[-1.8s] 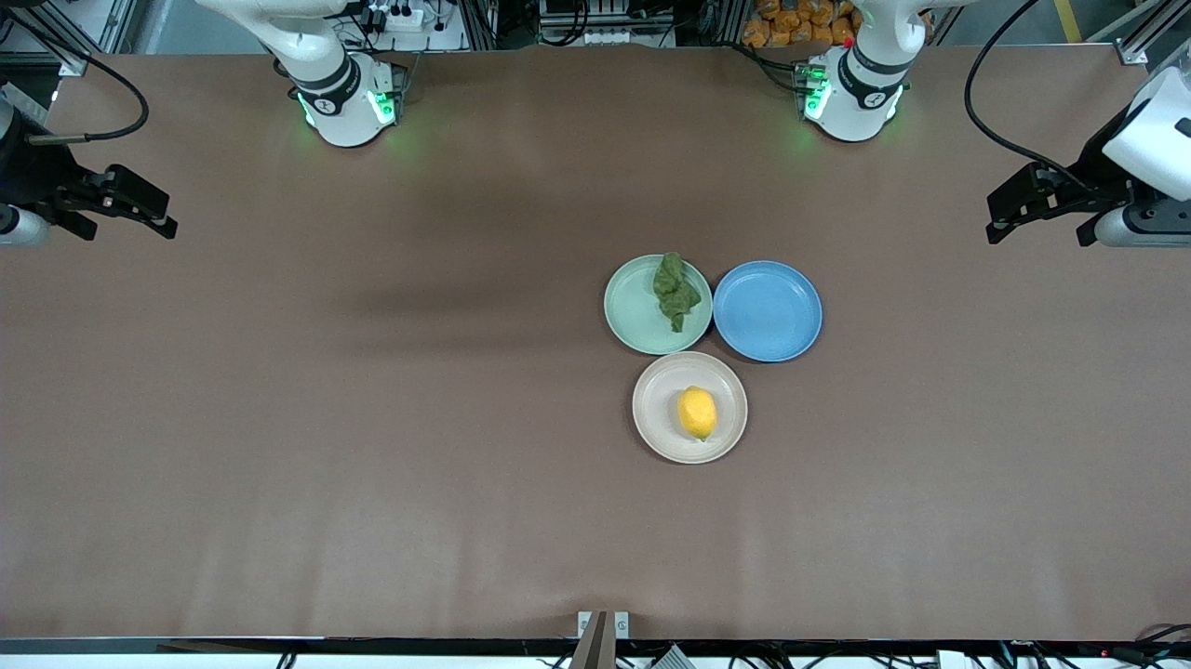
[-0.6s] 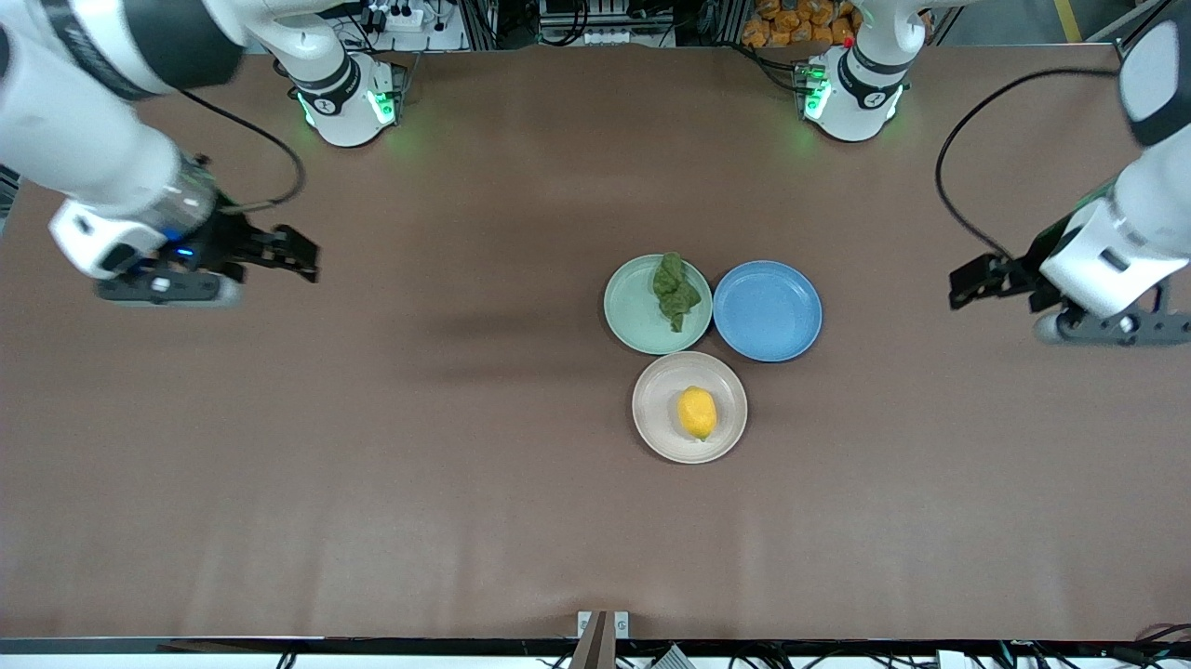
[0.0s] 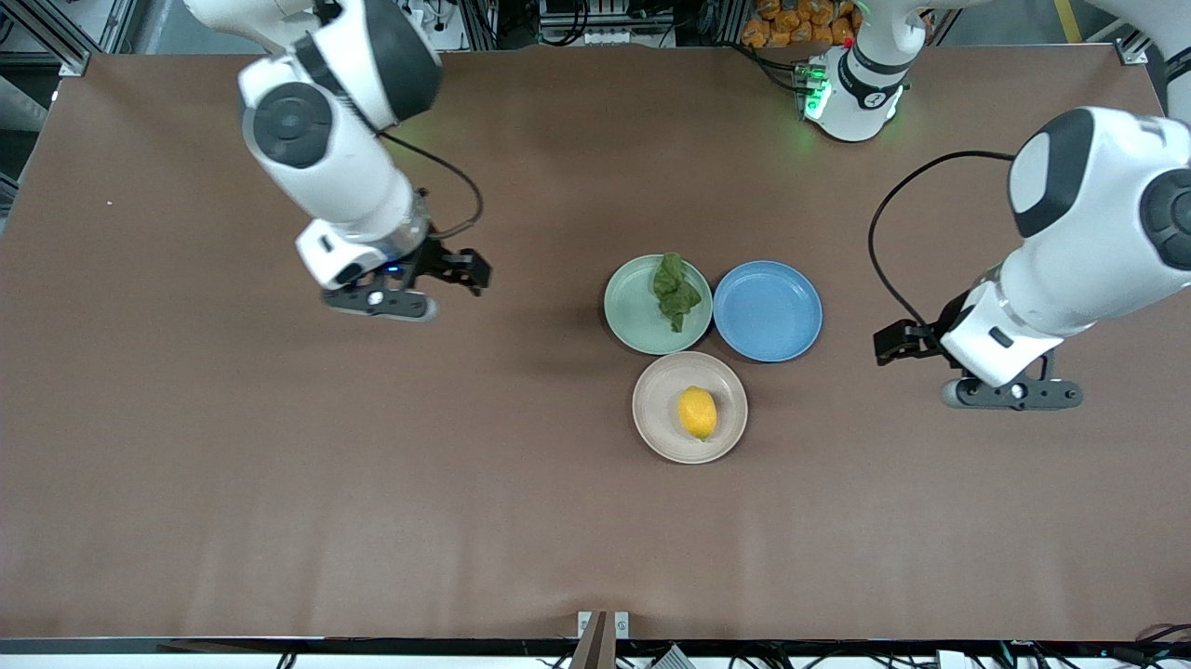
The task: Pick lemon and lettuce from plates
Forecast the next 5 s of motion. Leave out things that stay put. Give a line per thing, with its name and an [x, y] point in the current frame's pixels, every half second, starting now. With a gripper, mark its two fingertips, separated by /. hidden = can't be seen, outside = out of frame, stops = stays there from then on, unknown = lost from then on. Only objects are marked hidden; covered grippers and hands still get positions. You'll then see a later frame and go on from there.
green lettuce leaf: [676, 290] [676, 290] [676, 290] [676, 290] [675, 292] [671, 300] [634, 303] [507, 285] [335, 282] [262, 332] [260, 363]
yellow lemon: [696, 413] [696, 413] [696, 413] [696, 413] [696, 413] [696, 413] [696, 413] [696, 413] [696, 413] [699, 416] [716, 432]
robot's left gripper: [881, 360]/[947, 361] [843, 386]/[906, 389] [789, 441]/[837, 432] [743, 438]/[790, 427] [714, 424]/[762, 416] [689, 405]/[737, 399] [692, 406]/[740, 399] [680, 397]/[727, 391] [676, 401]/[722, 395] [674, 413]/[714, 408] [682, 423]/[713, 418]
robot's right gripper: [415, 282]/[476, 290] [541, 263]/[595, 277] [620, 248]/[666, 265] [644, 258]/[690, 268] [658, 281]/[696, 287] [675, 290]/[680, 290] [647, 291]/[648, 291] [524, 255]/[526, 255] [331, 250]/[333, 249] [248, 309]/[250, 309] [236, 354]/[237, 354]

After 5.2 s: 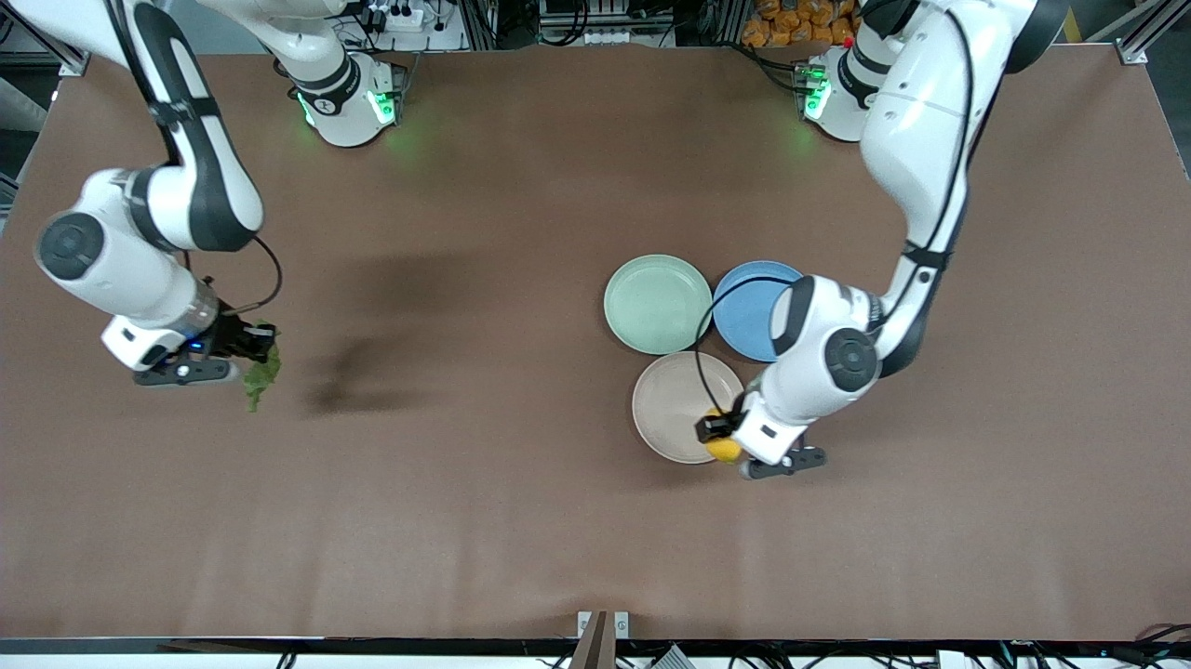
green lettuce leaf: [262, 372] [315, 376] [340, 369] [350, 364] stops
yellow lemon: [724, 439] [799, 432] [833, 399] [856, 388] [865, 408] [875, 417] stops
robot's left gripper: [701, 437]/[733, 431] [779, 432]/[815, 424] [808, 384]/[845, 378] [836, 392]/[873, 386] [853, 408]/[888, 403] [859, 417]/[909, 411] [858, 398]/[910, 392] [879, 352]/[932, 344] [889, 318]/[944, 310] [932, 307]/[999, 307] [972, 278]/[1049, 280]
robot's right gripper: [259, 357]/[260, 357] [299, 364]/[304, 363] [246, 365]/[291, 361] [181, 333]/[242, 329] [146, 302]/[213, 298] [123, 295]/[194, 291] [96, 264]/[170, 259] [97, 237]/[172, 231] [92, 222]/[167, 215] [79, 214]/[156, 208] [57, 211]/[135, 206]

